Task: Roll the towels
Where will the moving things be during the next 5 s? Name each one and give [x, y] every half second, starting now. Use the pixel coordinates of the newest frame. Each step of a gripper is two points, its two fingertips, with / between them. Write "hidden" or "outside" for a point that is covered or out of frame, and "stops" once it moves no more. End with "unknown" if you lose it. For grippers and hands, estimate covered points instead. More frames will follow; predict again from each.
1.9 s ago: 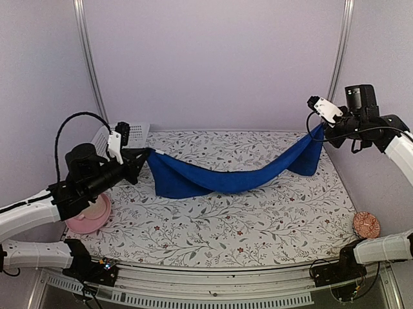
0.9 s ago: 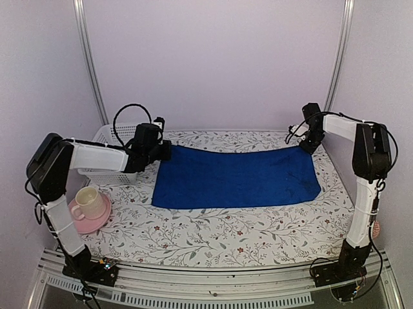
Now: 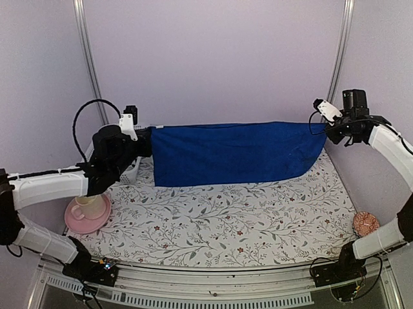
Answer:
blue towel: [234, 153] [237, 169] [240, 184] [238, 175] [238, 175] [240, 172] [241, 174] [240, 177] [241, 179] [242, 183] [242, 184]
robot's left gripper: [150, 131]/[150, 131] [139, 135]/[139, 135] [170, 141]/[170, 141] [162, 140]/[162, 140] [165, 145]/[165, 145] [164, 145]/[164, 145] [164, 143]/[164, 143] [159, 144]/[159, 144] [159, 159]/[159, 159] [159, 161]/[159, 161] [161, 173]/[161, 173]
robot's right gripper: [329, 127]/[330, 126] [341, 131]/[342, 130] [311, 156]/[312, 155] [307, 145]/[308, 144] [315, 156]/[316, 155] [319, 144]/[319, 143] [316, 150]/[316, 150] [319, 155]/[320, 154] [320, 169]/[321, 168] [323, 177]/[324, 176] [323, 182]/[323, 181]

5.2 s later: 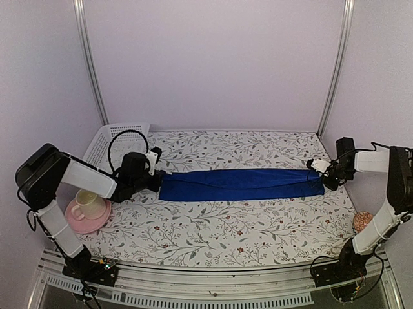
robot's left gripper: [160, 174]/[160, 174] [158, 175]/[158, 175] [161, 179]/[161, 179] [156, 179]/[156, 179] [157, 180]/[157, 180] [151, 178]/[162, 182] [151, 167]/[162, 169] [157, 171]/[168, 173] [157, 176]/[167, 179] [158, 166]/[170, 169] [154, 157]/[169, 159]
robot's right gripper: [324, 181]/[324, 180] [325, 183]/[325, 182] [325, 186]/[325, 185] [325, 184]/[325, 184] [325, 190]/[326, 186] [324, 197]/[329, 183] [323, 174]/[330, 162] [315, 173]/[324, 165] [317, 174]/[328, 167] [319, 167]/[330, 159] [311, 165]/[324, 154]

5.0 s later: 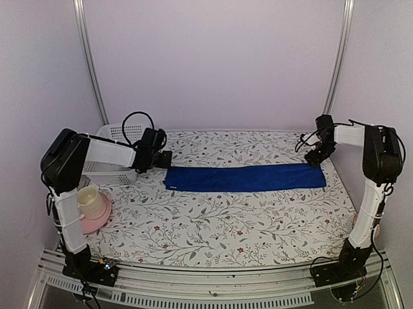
robot's left gripper: [154, 157]/[169, 159] [162, 164]/[174, 166] [163, 168]/[170, 167] [170, 169]/[172, 168] [171, 170]/[171, 170] [168, 164]/[168, 164] [167, 161]/[167, 161] [164, 161]/[164, 161] [161, 151]/[173, 150] [156, 159]/[174, 159] [151, 163]/[170, 164]
robot's right gripper: [309, 164]/[322, 153] [271, 186]/[276, 171] [256, 187]/[259, 174] [256, 193]/[260, 181] [256, 192]/[260, 180] [256, 192]/[259, 182] [256, 193]/[259, 182] [256, 192]/[258, 183] [253, 192]/[255, 178] [214, 183]/[217, 171] [210, 188]/[213, 180]

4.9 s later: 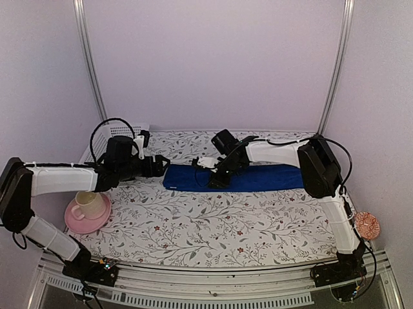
robot's left gripper: [151, 162]/[170, 162] [151, 165]/[170, 166] [153, 171]/[172, 172] [156, 171]/[175, 172] [175, 162]/[187, 160] [175, 173]/[186, 171] [169, 173]/[181, 171] [168, 171]/[183, 167] stops
robot's right gripper: [210, 187]/[213, 178] [211, 187]/[212, 184] [210, 189]/[211, 186] [211, 194]/[212, 188] [211, 193]/[212, 189] [211, 195]/[212, 189] [210, 189]/[211, 185] [209, 190]/[211, 186] [208, 190]/[209, 187] [208, 191]/[208, 190] [208, 192]/[208, 191]

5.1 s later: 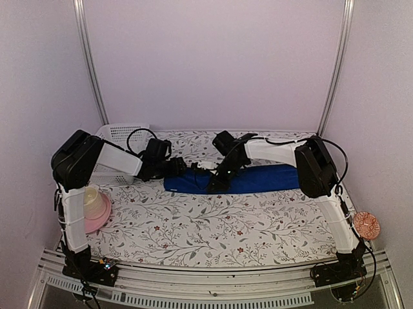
robot's left gripper: [170, 170]/[185, 167] [167, 170]/[185, 166] [165, 167]/[184, 163] [168, 183]/[186, 179] [171, 182]/[188, 177] [173, 186]/[189, 182] [171, 187]/[188, 183] [169, 178]/[188, 174] [176, 158]/[194, 154] [179, 169]/[197, 167] [175, 169]/[193, 166]
robot's right gripper: [208, 193]/[208, 192] [209, 197]/[211, 188] [222, 164]/[229, 153] [222, 176]/[231, 164] [220, 175]/[229, 162] [220, 170]/[231, 157] [222, 168]/[234, 154] [220, 170]/[232, 154] [247, 154]/[259, 137] [296, 179]/[311, 167] [299, 181]/[315, 169]

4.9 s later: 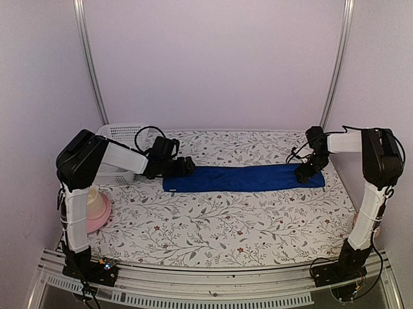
blue towel: [244, 178] [244, 178] [244, 178] [244, 178] [244, 178] [245, 178] [265, 176] [255, 176] [246, 176] [239, 176] [234, 177]
robot's left gripper: [176, 169]/[194, 167] [170, 168]/[189, 165] [174, 150]/[195, 148] [173, 168]/[194, 169] [165, 168]/[187, 172] [163, 174]/[184, 177] [162, 174]/[184, 178] [162, 174]/[184, 177] [161, 174]/[182, 177] stops
robot's right gripper: [299, 181]/[315, 169] [299, 182]/[313, 169] [310, 167]/[327, 163] [311, 176]/[324, 177] [315, 176]/[322, 177] [321, 177]/[322, 177] [339, 158]/[340, 158] [298, 145]/[299, 145] [257, 146]/[258, 145] [231, 155]/[231, 155] [214, 162]/[214, 162]

